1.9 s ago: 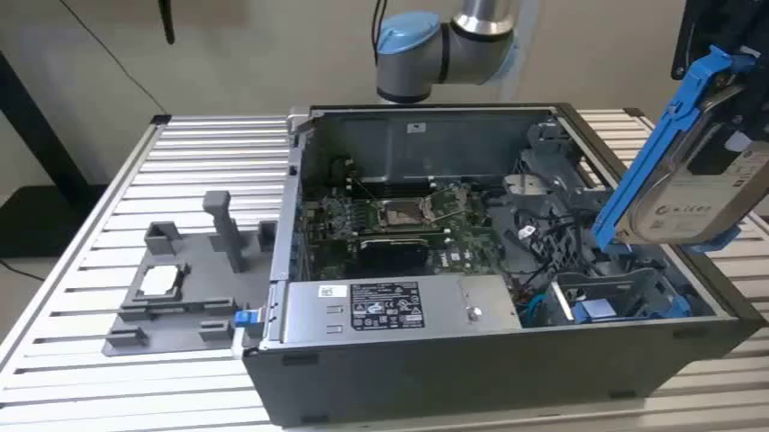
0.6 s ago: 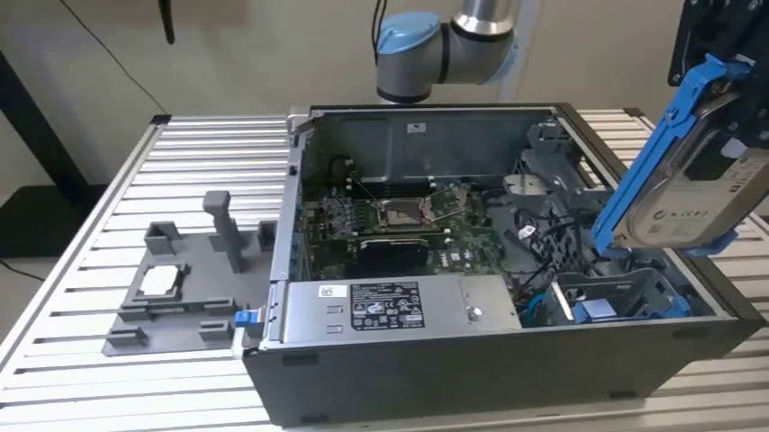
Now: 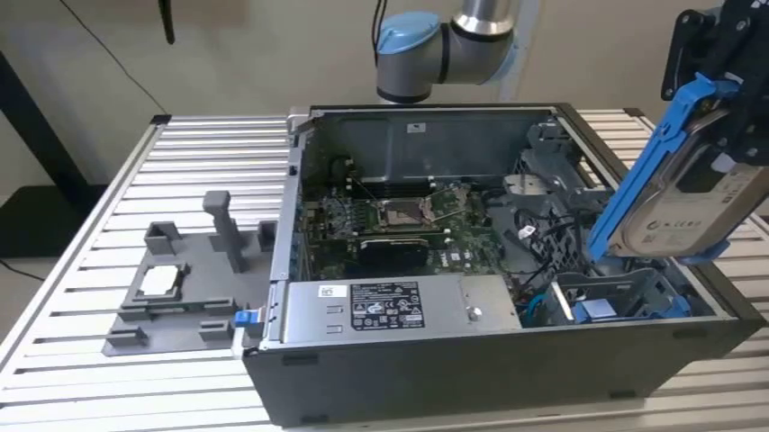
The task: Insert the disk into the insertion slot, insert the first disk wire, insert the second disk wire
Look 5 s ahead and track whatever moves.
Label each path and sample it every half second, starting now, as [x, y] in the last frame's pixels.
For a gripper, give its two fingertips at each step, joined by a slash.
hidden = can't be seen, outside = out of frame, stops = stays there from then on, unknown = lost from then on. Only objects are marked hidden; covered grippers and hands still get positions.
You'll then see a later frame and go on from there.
hard disk in blue caddy: [694, 176] [688, 184] [681, 193] [672, 204] [665, 211] [658, 219] [652, 226] [646, 233] [642, 238] [640, 243] [637, 248]
gripper: [669, 169]/[689, 188] [663, 179]/[682, 198] [657, 188]/[675, 207] [652, 197]/[670, 216] [647, 205]/[664, 224] [641, 213]/[657, 232] [635, 218]/[650, 237] [629, 220]/[644, 239] [626, 225]/[640, 244] [621, 232]/[635, 251] [617, 238]/[630, 256]

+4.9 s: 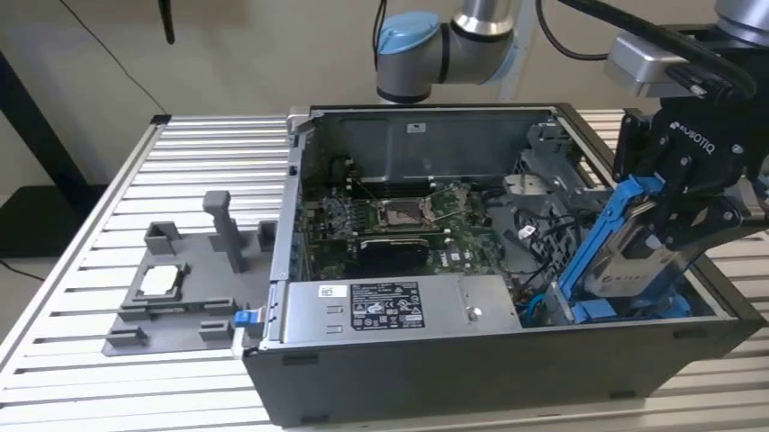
hard disk in blue caddy: [638, 247] [635, 253] [632, 259] [630, 263] [629, 263] [626, 267] [622, 278] [617, 289] [612, 300] [607, 311] [607, 311]
gripper: [618, 237]/[631, 256] [616, 236]/[631, 258] [614, 233]/[632, 259] [609, 221]/[629, 252] [612, 214]/[627, 236] [621, 198]/[637, 221] [624, 199]/[637, 219] [631, 189]/[645, 208] [633, 186]/[647, 205] [639, 184]/[653, 202] [639, 185]/[654, 203]

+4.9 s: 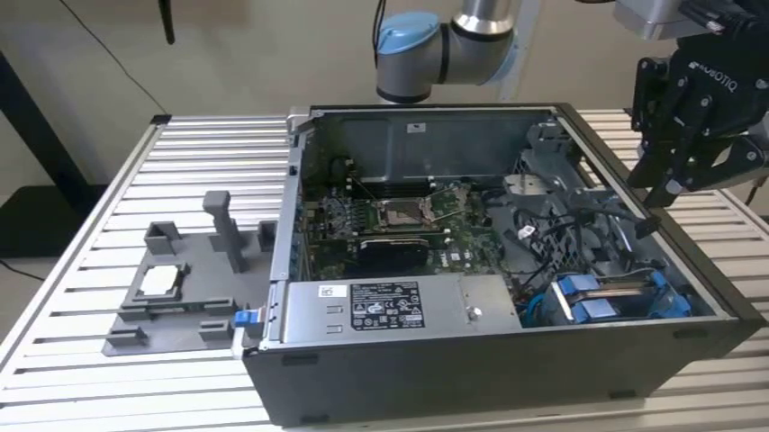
gripper: [639, 185]/[654, 203] [641, 187]/[656, 205] [643, 191]/[658, 208] [642, 192]/[658, 210] [643, 197]/[658, 215] [642, 203]/[657, 221] [639, 210]/[654, 227] [637, 215]/[652, 233] [638, 220]/[650, 235] [639, 226]/[645, 233] [644, 230]/[650, 237]

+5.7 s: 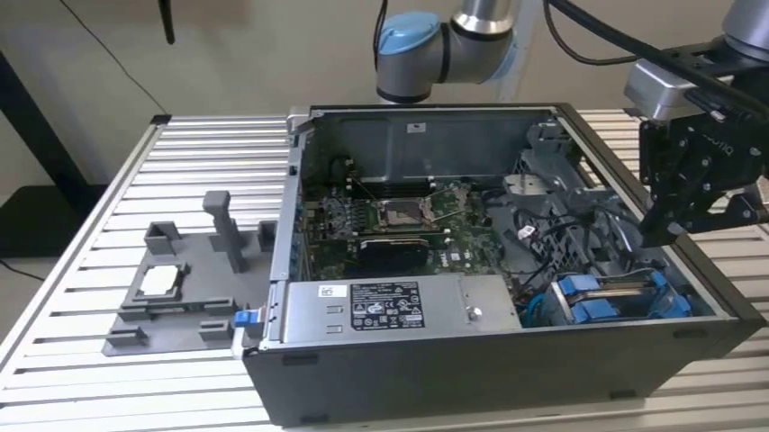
gripper: [650, 233]/[656, 241] [645, 239]/[651, 246] [640, 244]/[646, 251] [636, 249]/[641, 256] [637, 255]/[643, 263] [637, 258]/[643, 266] [634, 263]/[639, 270] [631, 267]/[637, 274] [630, 268]/[636, 275] [629, 269]/[634, 276] [627, 273]/[632, 280]

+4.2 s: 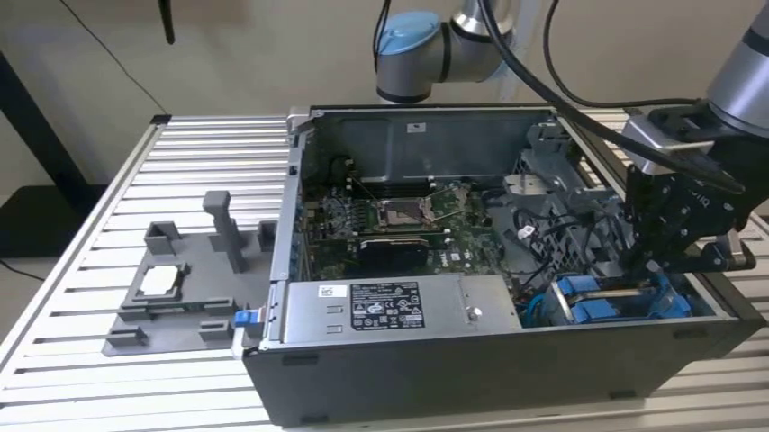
gripper: [629, 268]/[635, 276] [629, 270]/[634, 277] [627, 272]/[632, 280] [631, 260]/[641, 274] [640, 247]/[651, 261] [644, 233]/[656, 247] [639, 221]/[650, 234] [623, 214]/[633, 227] [608, 211]/[618, 224] [597, 207]/[606, 220] [588, 204]/[597, 217]

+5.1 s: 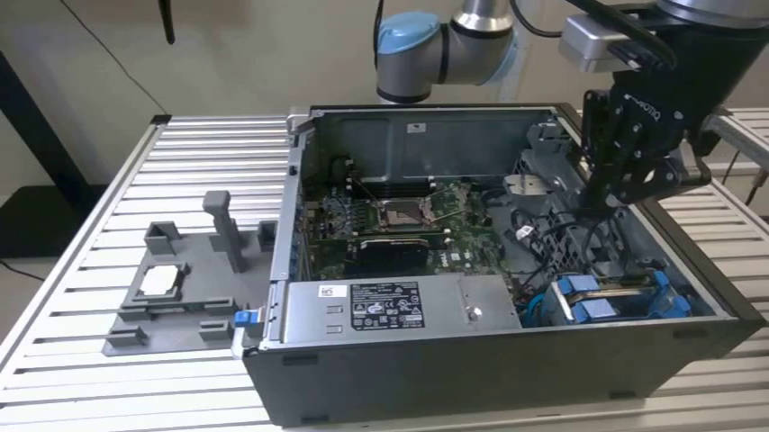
gripper: [587, 204]/[597, 216] [583, 202]/[592, 215] [579, 205]/[589, 217] [571, 206]/[580, 219] [568, 208]/[578, 220] [569, 208]/[578, 219] [565, 208]/[574, 219] [565, 209]/[574, 221] [567, 209]/[577, 221] stops

